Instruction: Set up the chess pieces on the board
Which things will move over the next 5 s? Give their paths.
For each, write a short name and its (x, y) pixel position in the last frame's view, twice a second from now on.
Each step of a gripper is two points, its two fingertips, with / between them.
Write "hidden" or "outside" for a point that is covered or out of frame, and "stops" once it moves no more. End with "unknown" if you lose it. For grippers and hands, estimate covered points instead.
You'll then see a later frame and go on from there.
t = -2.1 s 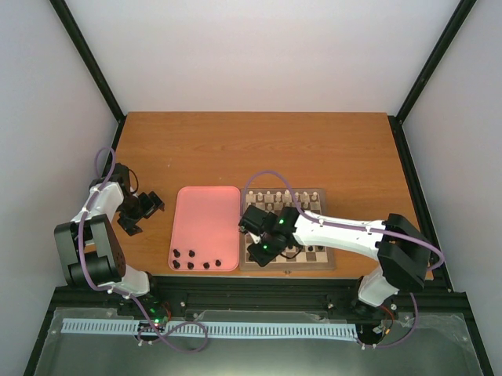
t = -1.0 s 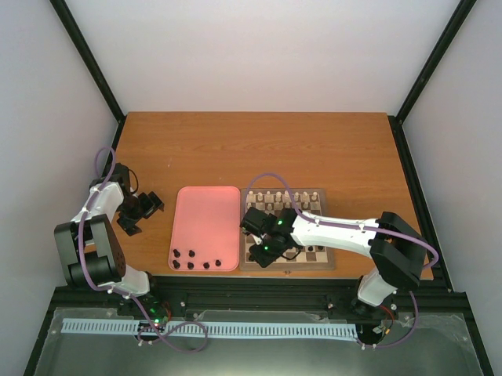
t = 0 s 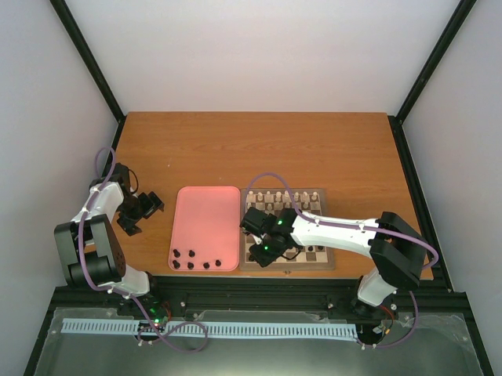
robot's right gripper: (259, 260)/(264, 256) (256, 255)/(262, 251) (226, 233)/(236, 223) (187, 247)/(195, 236) (188, 255)/(195, 243) (187, 257)/(194, 247) (189, 258)/(194, 249) (191, 251)/(192, 250) (206, 227)/(207, 226) (258, 241)/(260, 240) (268, 254)/(270, 253)

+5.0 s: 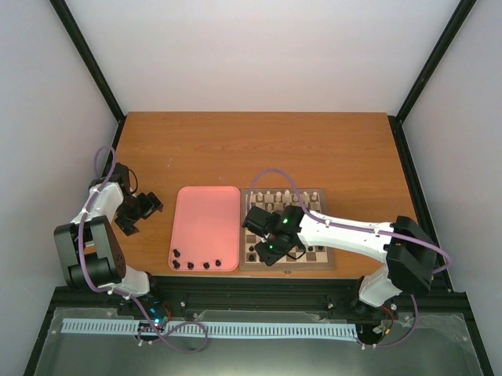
robot's right gripper: (269, 254)/(270, 253) (271, 254)/(272, 253) (270, 255)/(271, 254) (269, 256)/(272, 254) (269, 256)/(275, 252) (254, 238)/(266, 229) (197, 229)/(209, 217) (178, 239)/(189, 228) (171, 252)/(180, 241) (172, 258)/(179, 249) (175, 253)/(178, 249)

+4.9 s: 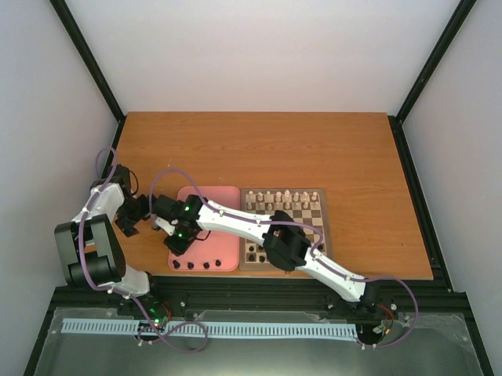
robot's right gripper: (174, 254)/(178, 249) (184, 242)/(186, 240) (240, 223)/(242, 221) (279, 248)/(282, 247) (278, 253)/(281, 252) (279, 256)/(281, 255) (279, 256)/(281, 255) (278, 256)/(282, 255) (277, 256)/(283, 254) (274, 253)/(283, 249) (251, 226)/(267, 218)

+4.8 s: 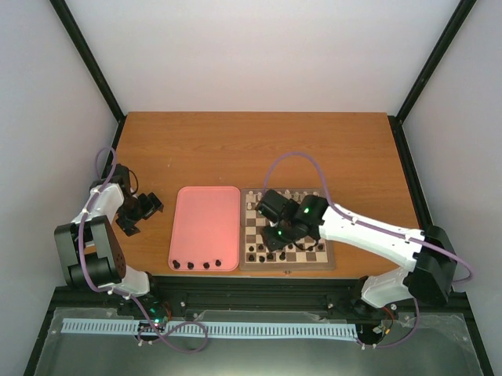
robot's right gripper: (265, 242)/(279, 235) (219, 219)/(235, 208) (178, 252)/(189, 236) (177, 267)/(186, 251) (166, 267)/(175, 253) (171, 267)/(177, 257) (175, 266)/(178, 261) (182, 238)/(184, 235) (260, 225)/(262, 223) (293, 253)/(296, 252) (290, 254)/(293, 253)

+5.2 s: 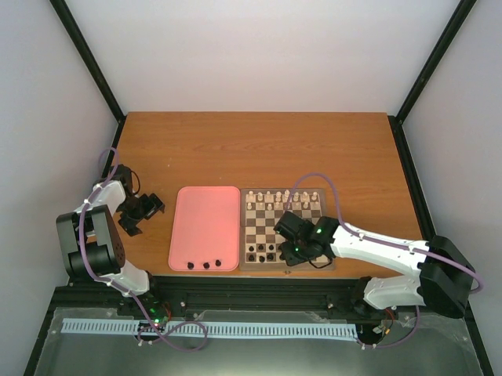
robot's right gripper: (291, 255)/(294, 254) (289, 255)/(293, 254) (288, 255)/(294, 254) (286, 251)/(294, 249) (257, 227)/(269, 221) (188, 248)/(196, 237) (184, 267)/(191, 255) (185, 268)/(190, 259) (187, 266)/(190, 261) stops

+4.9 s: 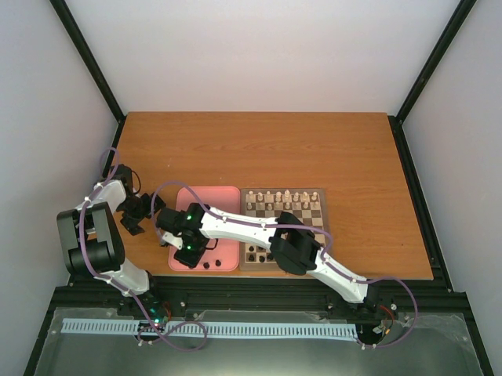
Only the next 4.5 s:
robot's right gripper: (189, 265)/(190, 264) (195, 245)/(196, 244) (277, 240)/(278, 239) (302, 248)/(304, 247) (300, 254)/(302, 253) (300, 255)/(303, 254) (297, 253)/(305, 251) (260, 221)/(272, 215) (195, 251)/(204, 240) (199, 267)/(207, 255)

